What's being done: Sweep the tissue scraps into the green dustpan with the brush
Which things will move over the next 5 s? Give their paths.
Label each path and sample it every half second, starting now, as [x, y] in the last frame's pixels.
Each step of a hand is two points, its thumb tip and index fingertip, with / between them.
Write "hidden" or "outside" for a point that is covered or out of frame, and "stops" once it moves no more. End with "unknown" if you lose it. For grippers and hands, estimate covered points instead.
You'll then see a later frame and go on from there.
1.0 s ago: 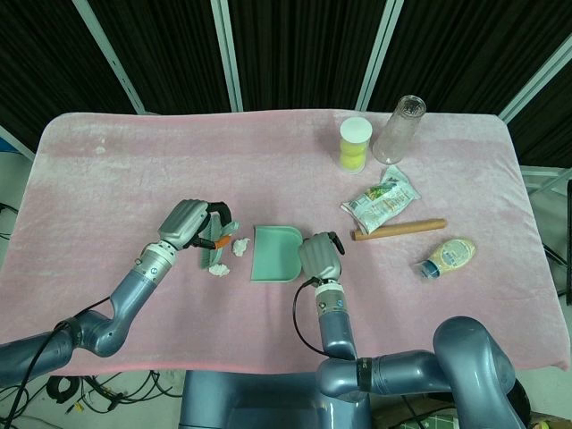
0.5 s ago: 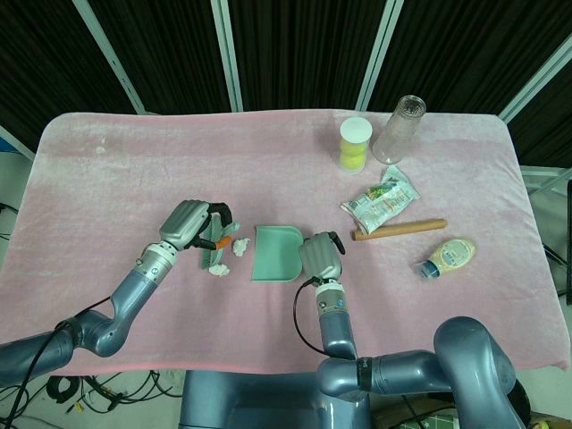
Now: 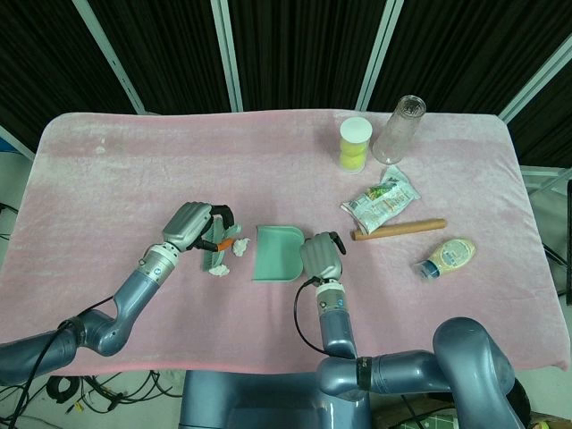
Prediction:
green hand brush: [217, 242] [226, 248] [261, 257] [273, 249] [251, 256] [237, 266] [246, 269] [271, 268] [273, 255] [260, 236] [248, 228]
white tissue scrap: [240, 247] [241, 247] hidden hidden [264, 253] [263, 256] [264, 256] hidden [280, 254] [278, 248] [278, 243]
white tissue scrap: [219, 270] [222, 272] [241, 279] [246, 278] [246, 278] [248, 279] [248, 279] hidden [255, 277] [251, 272] [250, 268]
left robot hand: [233, 240]/[230, 227] [241, 248]/[239, 235] [279, 255]/[274, 243] [288, 247]/[283, 234] [264, 251]/[259, 238] [252, 262]/[246, 249] [262, 266]/[257, 252] [287, 268]/[282, 253] [289, 254]/[284, 240] [276, 234]/[270, 220] [264, 225]/[259, 212]

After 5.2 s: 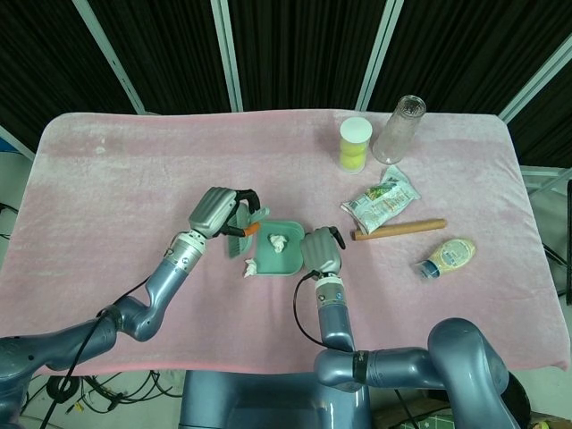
green hand brush: [243, 227] [251, 239] [272, 246] [291, 242] [295, 236] [274, 223] [229, 226] [199, 235] [181, 239] [184, 239] [186, 239]
green dustpan: [283, 248] [285, 248] [287, 248] [288, 248] [288, 249] [286, 252] [287, 252] [292, 251] [294, 252] [296, 254] [298, 259]
white tissue scrap: [278, 242] [279, 243] [280, 243] hidden hidden [287, 252] [288, 252] [292, 251] [292, 253] [295, 255] [296, 259]
white tissue scrap: [250, 267] [252, 268] [256, 269] hidden [291, 269] [290, 272] [292, 272] [296, 270] [297, 272] [300, 274] [306, 278]
white tissue scrap: hidden hidden hidden hidden [280, 238] [280, 242] [280, 241] [284, 240] [285, 242] [287, 244] [287, 248]
left robot hand: [259, 224]/[255, 211] [268, 236]/[264, 223] [291, 244]/[287, 230] [309, 240]/[304, 226] [312, 235]/[307, 221] [290, 223]/[285, 209] [248, 228]/[244, 213] [222, 238]/[222, 225] [203, 245]/[205, 231] [191, 249]/[203, 215] [185, 251]/[196, 208]
right robot hand: [312, 248]/[308, 239] [313, 248]/[309, 239] [315, 248]/[312, 239] [317, 248]/[313, 239] [317, 249]/[314, 240] [317, 251]/[313, 242] [319, 251]/[314, 242] [323, 250]/[319, 241] [324, 252]/[321, 243] [327, 254]/[324, 242] [331, 254]/[322, 231]

